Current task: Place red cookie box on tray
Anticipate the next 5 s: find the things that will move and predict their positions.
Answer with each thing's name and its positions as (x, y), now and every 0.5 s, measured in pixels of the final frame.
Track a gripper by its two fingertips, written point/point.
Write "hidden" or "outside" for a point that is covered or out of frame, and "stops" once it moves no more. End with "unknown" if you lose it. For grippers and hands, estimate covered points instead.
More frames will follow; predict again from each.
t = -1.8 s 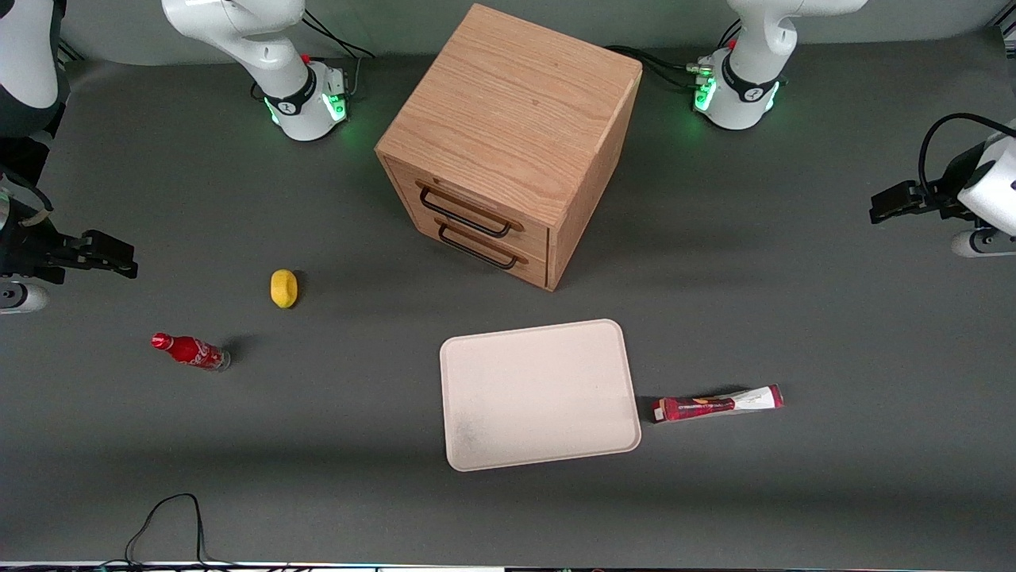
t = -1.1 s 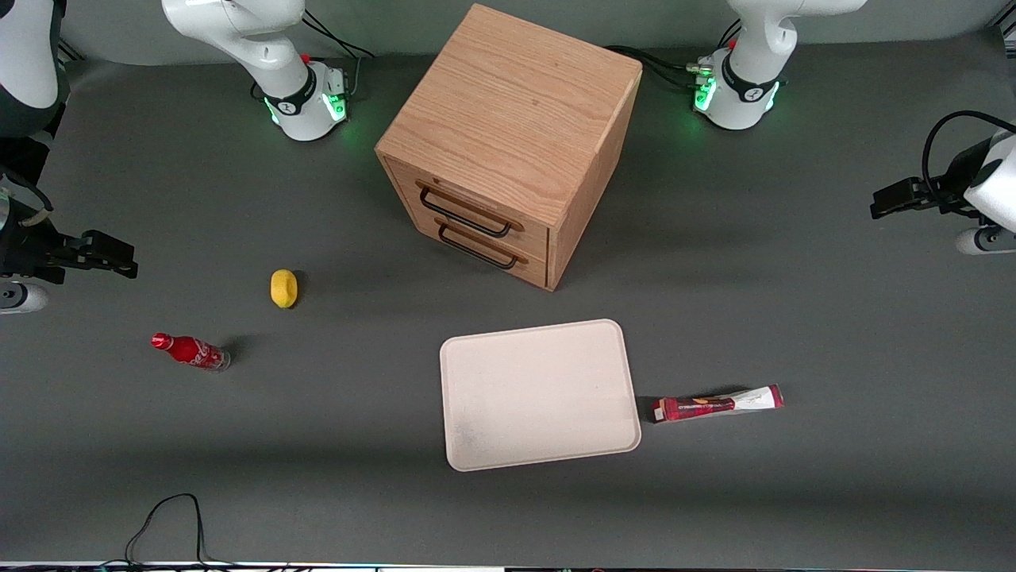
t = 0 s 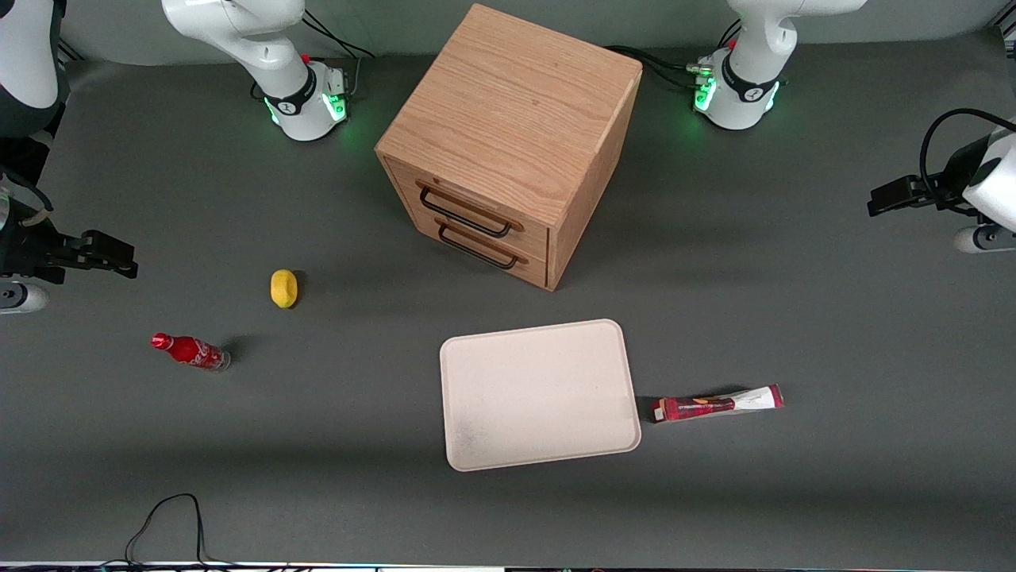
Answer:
gripper: (872, 210)/(934, 204) (851, 215)/(916, 214) (766, 245)/(832, 250) (718, 278)/(782, 290) (758, 298)/(804, 347) (787, 327)/(811, 387) (790, 340)/(805, 399) (767, 357)/(775, 413) (745, 360)/(753, 413) (725, 370)/(734, 419) (715, 376)/(725, 423)

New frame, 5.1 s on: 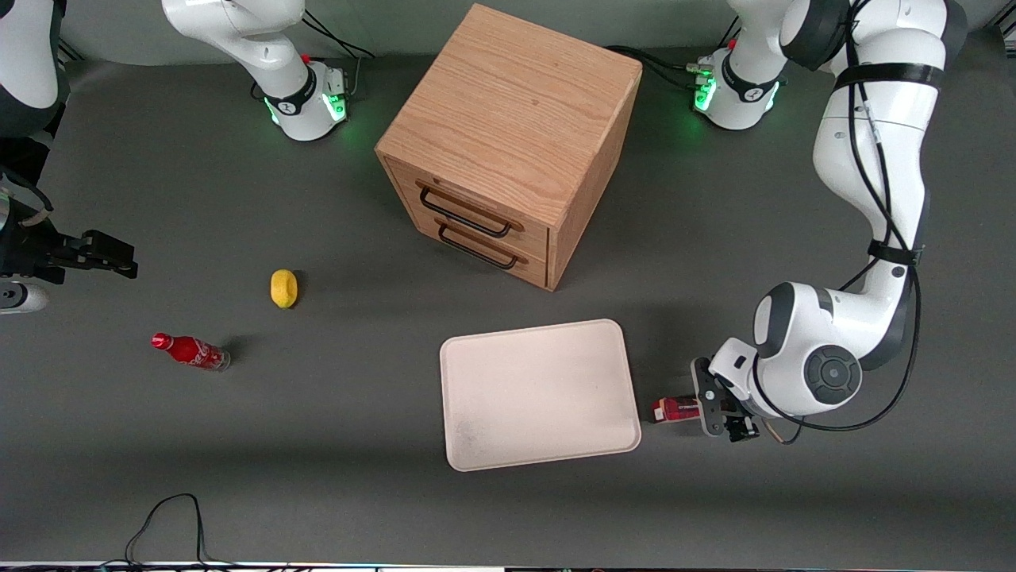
red cookie box: (719, 404) (719, 403) (719, 402) (719, 401) (734, 380) (758, 348) (762, 319) (679, 314) (618, 344) (608, 355) (608, 364)
gripper: (713, 376)/(723, 423) (714, 379)/(723, 422) (717, 399)/(718, 406) (717, 401)/(718, 404) (740, 385)/(740, 387) (790, 324)/(791, 327) (775, 312)/(776, 315) (676, 307)/(679, 309) (618, 343)/(621, 343) (601, 354)/(603, 354) (602, 375)/(604, 375)

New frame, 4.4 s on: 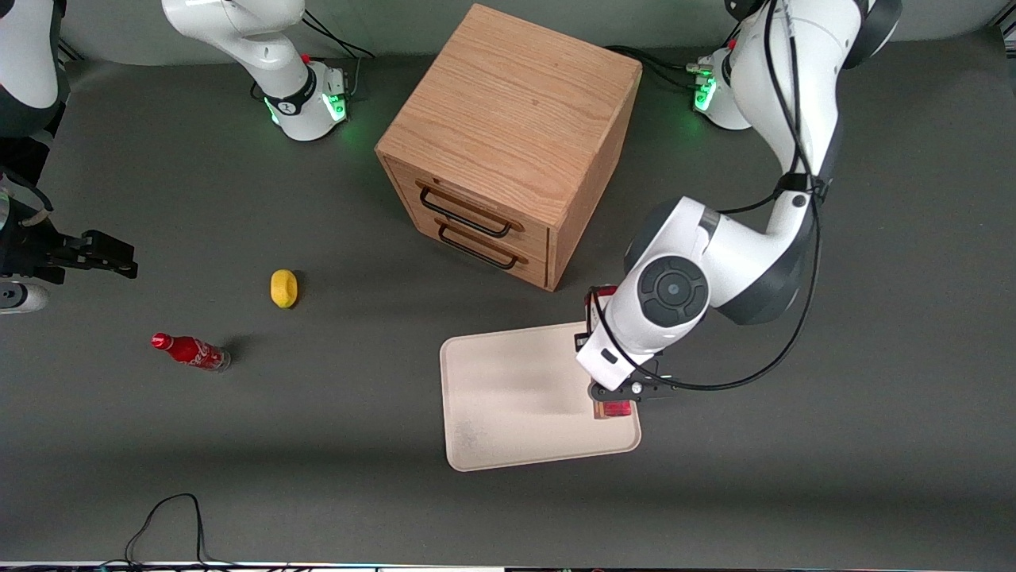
red cookie box: (608, 353) (608, 362) (608, 371) (608, 380) stops
gripper: (605, 350)/(607, 350) (598, 370)/(600, 370) (606, 380)/(608, 379) (601, 378)/(610, 377) (585, 381)/(627, 373) (586, 384)/(630, 375) (629, 364)/(679, 355) (722, 302)/(779, 297) (833, 248)/(895, 241) (878, 241)/(945, 234) (882, 239)/(949, 230)

